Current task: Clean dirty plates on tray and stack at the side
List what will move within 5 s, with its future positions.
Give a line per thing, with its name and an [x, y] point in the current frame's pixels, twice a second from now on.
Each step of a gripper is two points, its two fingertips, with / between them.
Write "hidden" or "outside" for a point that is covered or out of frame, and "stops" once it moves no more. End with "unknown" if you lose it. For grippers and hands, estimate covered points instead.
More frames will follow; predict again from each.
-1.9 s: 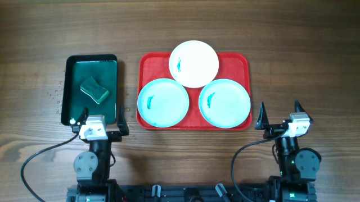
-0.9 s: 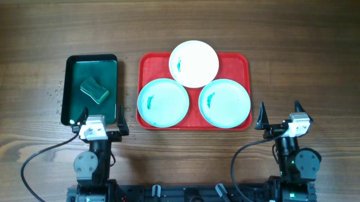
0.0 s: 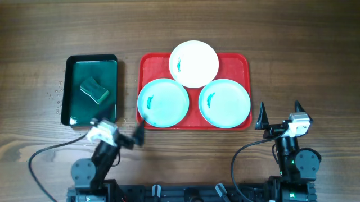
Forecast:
green sponge: [94, 90] [94, 90] [94, 90] [94, 90] [94, 90] [94, 90] [94, 89] [93, 90] [94, 90] [93, 92] [83, 77]
robot's left gripper: [112, 101]/[141, 112] [104, 81]/[137, 96] [82, 70]/[108, 56] [81, 96]/[97, 76] [91, 87]/[91, 86] [101, 99]/[105, 93] [84, 96]/[96, 80] [87, 99]/[98, 85] [92, 96]/[99, 87] [97, 94]/[97, 94] [74, 64]/[74, 64]

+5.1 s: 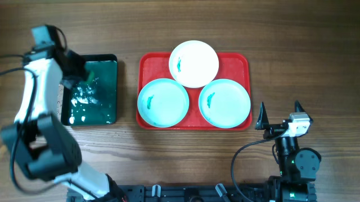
green sponge: [80, 73] [91, 72] [162, 99] stops
robot's left gripper: [82, 72]/[82, 72] [105, 67]/[105, 66] [166, 100]/[168, 99] [134, 90]/[159, 81] [112, 98]/[137, 85] [112, 100]/[137, 87] [115, 101]/[140, 88] [115, 101]/[140, 88] [115, 99]/[140, 86] [128, 97]/[138, 91] [161, 97]/[167, 95]
robot's right gripper: [263, 103]/[295, 101] [263, 103]/[295, 101] [263, 103]/[295, 101] [263, 103]/[295, 101] [252, 106]/[266, 105] [278, 101]/[300, 98] [221, 66]/[236, 63] [181, 85]/[188, 84] [188, 95]/[194, 94] [187, 98]/[187, 98] [187, 98]/[187, 98]

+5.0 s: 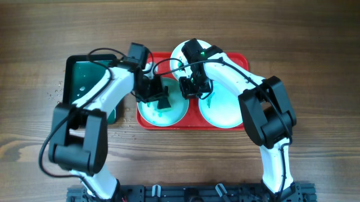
green sponge: [164, 99] [162, 99] [156, 100] [159, 94] [143, 101] [92, 94] [90, 95] [90, 95] [90, 95] [92, 95] [93, 94]
mint green plate: [163, 102] [163, 102] [163, 102] [163, 102] [162, 103] [166, 75] [161, 74] [177, 70] [261, 59] [278, 66] [278, 68]
robot's left gripper: [161, 97]/[167, 95] [159, 98]/[162, 97] [152, 98]/[152, 98] [160, 93]/[160, 93] [137, 101]/[137, 101] [89, 94]/[89, 94] [85, 95]/[85, 95] [85, 95]/[85, 95] [85, 95]/[85, 95] [87, 96]/[87, 96] [88, 94]/[88, 94]
robot's right gripper: [187, 98]/[187, 98] [187, 98]/[187, 98] [187, 98]/[187, 98] [186, 98]/[187, 98] [186, 99]/[186, 99] [193, 67]/[193, 66] [172, 58]/[172, 57] [187, 64]/[187, 64] [292, 64]/[292, 64] [298, 72]/[307, 80] [212, 60]/[233, 61]

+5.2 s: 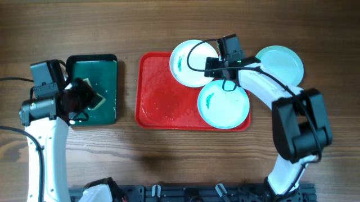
green sponge: [93, 94] [93, 94] [103, 92] [132, 88] [152, 87] [150, 90] [156, 87] [121, 85] [79, 93] stops
white plate: [195, 63] [191, 64] [178, 75] [163, 91] [164, 91] [163, 92] [163, 92] [163, 86] [170, 58] [192, 53] [283, 50]
robot's left gripper: [88, 94]/[88, 94] [88, 94]/[88, 94] [89, 94]/[89, 94] [134, 88]/[134, 88] [159, 85]/[159, 85] [141, 87]/[141, 87] [160, 86]/[160, 86] [122, 74]/[122, 74] [73, 93]/[73, 93] stops
robot's right gripper: [208, 67]/[227, 69] [211, 62]/[217, 62] [199, 73]/[199, 73] [188, 90]/[188, 90] [188, 91]/[188, 91] [188, 91]/[188, 91] [187, 92]/[188, 92] [187, 88]/[188, 88] [188, 44]/[188, 44] [185, 46]/[185, 46] [312, 61]/[313, 61]

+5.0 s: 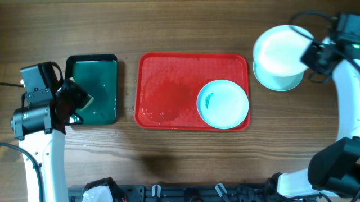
green sponge: [81, 94] [82, 93] [83, 93] [84, 93] [84, 93] [85, 93] [85, 93] [111, 92] [142, 92] [173, 92] [165, 92]
white plate: [283, 50] [280, 63] [278, 67] stops
light blue plate: [223, 104] [223, 104] [223, 104] [223, 104] [221, 105] [218, 105] [217, 105] [205, 103] [191, 99] [177, 95] [176, 96]
robot's left gripper: [75, 94]/[75, 94] [74, 93]/[74, 93] [77, 94]/[77, 93] [78, 93]/[78, 93] [79, 93]/[79, 93] [79, 93]/[79, 93] [80, 93]/[80, 93] [86, 89]/[86, 89] [158, 84]/[158, 84] [173, 91]/[173, 91] [159, 81]/[159, 81]
robot's right gripper: [312, 61]/[313, 61] [299, 68]/[310, 76] [246, 79]/[273, 86] [243, 104]/[252, 106] [244, 107]/[249, 108] [241, 110]/[247, 112] [240, 107]/[243, 108] [221, 101]/[221, 101] [202, 96]/[202, 96] [202, 96]/[202, 96] [199, 97]/[199, 97]

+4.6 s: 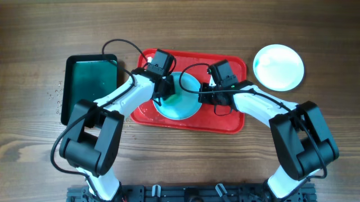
green sponge: [169, 91] [164, 92] [152, 93] [118, 93] [91, 93] stops
light blue plate: [177, 95] [175, 96] [176, 93] [184, 75] [192, 59] [213, 52] [247, 55] [278, 66] stops
robot's left gripper: [166, 90]/[166, 90] [170, 79]/[171, 79] [134, 81]/[135, 81] [70, 81]/[70, 81] [79, 98]/[92, 76] stops
robot's right gripper: [202, 96]/[202, 96] [199, 97]/[199, 97] [202, 100]/[202, 100] [214, 61]/[215, 61] [211, 57]/[211, 56] [189, 41]/[189, 40] [312, 56]/[313, 56] [283, 71]/[285, 73] [240, 116]/[240, 116] [244, 112]/[244, 113] [243, 102]/[273, 110]

